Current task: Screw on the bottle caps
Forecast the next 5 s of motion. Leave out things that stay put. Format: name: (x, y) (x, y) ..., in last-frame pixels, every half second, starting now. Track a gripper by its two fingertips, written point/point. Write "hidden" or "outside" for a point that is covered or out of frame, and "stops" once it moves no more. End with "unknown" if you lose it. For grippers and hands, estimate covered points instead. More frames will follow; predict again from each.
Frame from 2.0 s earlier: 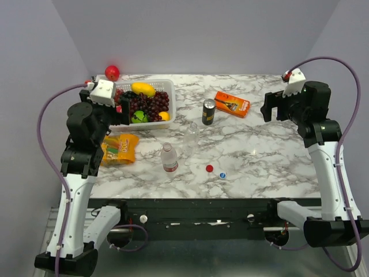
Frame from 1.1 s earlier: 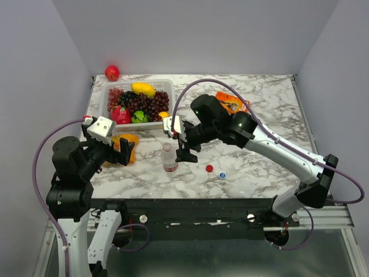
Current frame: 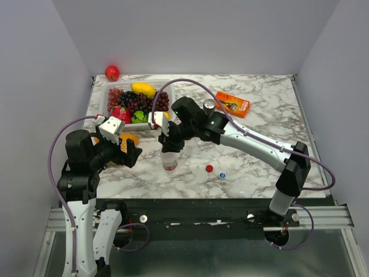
clear bottle with red label: (169, 156) (173, 137) (172, 143) (171, 143) (169, 143) (167, 142) (161, 136) (150, 123) (142, 118) (136, 115) (145, 127)
robot's left gripper: (123, 138)/(142, 148) (140, 142)/(153, 159) (164, 146)/(171, 166) (167, 139)/(175, 157) (169, 142)/(176, 161) (170, 145)/(175, 160) (161, 142)/(168, 153) (148, 130)/(157, 138) (138, 126)/(147, 132) (137, 126)/(147, 132) (145, 134)/(154, 142)
robot's right gripper: (162, 151)/(163, 143) (171, 128)/(172, 120) (166, 130)/(167, 123) (165, 131)/(166, 123) (165, 133)/(165, 126) (164, 132)/(165, 125) (203, 145)/(205, 131) (214, 173)/(214, 161) (210, 173)/(208, 159) (210, 173)/(208, 164) (210, 168)/(209, 162)

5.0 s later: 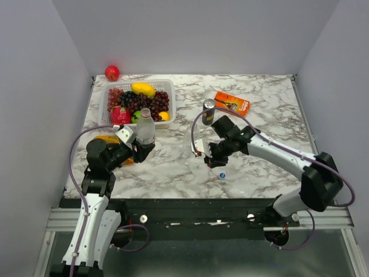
clear bottle with red label: (145, 128) (171, 161) (175, 163) (178, 164) (180, 164) (180, 164) (179, 164) stops
red bottle cap: (209, 164) (199, 134) (194, 139) (191, 145) (187, 152) (186, 154) (186, 154) stops
robot's left gripper: (147, 136)/(155, 144) (175, 162)/(178, 173) (183, 166)/(185, 178) (184, 165)/(185, 177) (183, 164)/(185, 175) (183, 165)/(185, 175) (183, 164)/(185, 175) (182, 165)/(184, 175) stops
robot's right gripper: (210, 166)/(209, 160) (200, 137)/(200, 129) (189, 149)/(186, 141) (190, 154)/(186, 146) (189, 156)/(185, 149) (188, 157)/(184, 150) (188, 156)/(185, 149) (187, 155)/(184, 147) stops

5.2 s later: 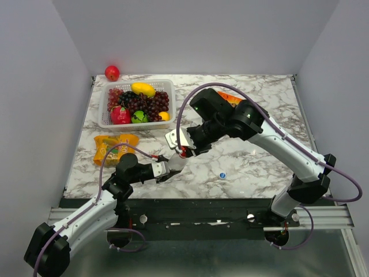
clear bottle with red label: (176, 163) (176, 163) (176, 162) (175, 160) (174, 157) (174, 156) (174, 155) (173, 154) (172, 154) (172, 153) (172, 149)
red bottle cap: (183, 153) (185, 154) (185, 153) (184, 150) (182, 146) (182, 144) (182, 143) (182, 142) (182, 143) (183, 143) (182, 138)
robot's left gripper: (180, 163)/(181, 171) (179, 162)/(181, 170) (178, 159)/(181, 167) (178, 160)/(180, 167) (178, 157)/(181, 164) (177, 157)/(179, 164) (177, 156)/(179, 162) (176, 156)/(179, 162) (175, 155)/(178, 161) (174, 153)/(176, 159) (175, 149)/(178, 154)
robot's right gripper: (186, 154)/(183, 147) (187, 156)/(184, 149) (187, 156)/(183, 149) (187, 153)/(184, 146) (184, 148)/(182, 140) (184, 149)/(182, 141) (182, 146)/(181, 138) (181, 144)/(180, 137) (185, 145)/(183, 137) (184, 147)/(183, 140) (182, 142)/(181, 135)

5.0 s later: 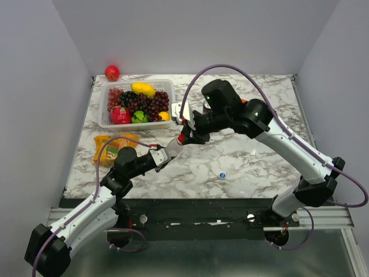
red bottle cap: (182, 138) (181, 140) hidden hidden hidden hidden hidden hidden (184, 145) (183, 146) hidden
robot's right gripper: (182, 142)/(181, 135) (181, 143)/(181, 135) (181, 147)/(180, 138) (181, 150)/(179, 137) (184, 157)/(181, 137) (183, 156)/(181, 132) (183, 156)/(181, 133) (183, 158)/(180, 135) (181, 159)/(177, 138) (181, 160)/(178, 139) (179, 157)/(176, 136)

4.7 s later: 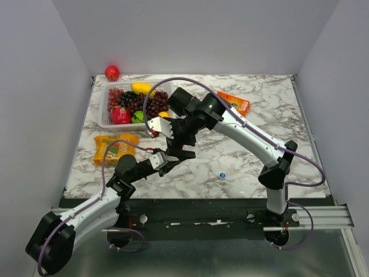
robot's right gripper: (181, 159)/(177, 138) (180, 157)/(176, 136) (183, 155)/(179, 131) (190, 154)/(186, 129) (192, 156)/(189, 134) (188, 155)/(185, 139) (188, 153)/(184, 138) (188, 152)/(185, 138) (187, 149)/(185, 139) (188, 147)/(186, 140) (184, 142)/(184, 135)

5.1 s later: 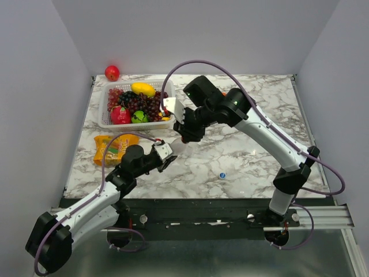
clear bottle with red label: (176, 148) (172, 145) (182, 151) (182, 154) (182, 156) (182, 155) (176, 144) (175, 137) (183, 145) (185, 141) (187, 134)
red bottle cap: (184, 140) (181, 134) (194, 144) (195, 149) (196, 153) (195, 152) (189, 137) (187, 128) (195, 139) (197, 131) (194, 117)
robot's left gripper: (174, 150)/(177, 155) (169, 148)/(173, 153) (178, 154)/(179, 160) (179, 159)/(179, 165) (179, 159)/(179, 165) (179, 159)/(180, 165) (171, 149)/(173, 154) (165, 140)/(168, 145) (179, 149)/(180, 155) (184, 147)/(185, 153) (187, 142)/(189, 147)
robot's right gripper: (183, 141)/(184, 134) (177, 134)/(182, 127) (207, 151)/(206, 131) (204, 155)/(197, 137) (205, 162)/(197, 148) (200, 157)/(196, 149) (189, 139)/(189, 132) (185, 118)/(190, 109) (203, 146)/(201, 125) (194, 135)/(193, 123) (189, 121)/(190, 115)

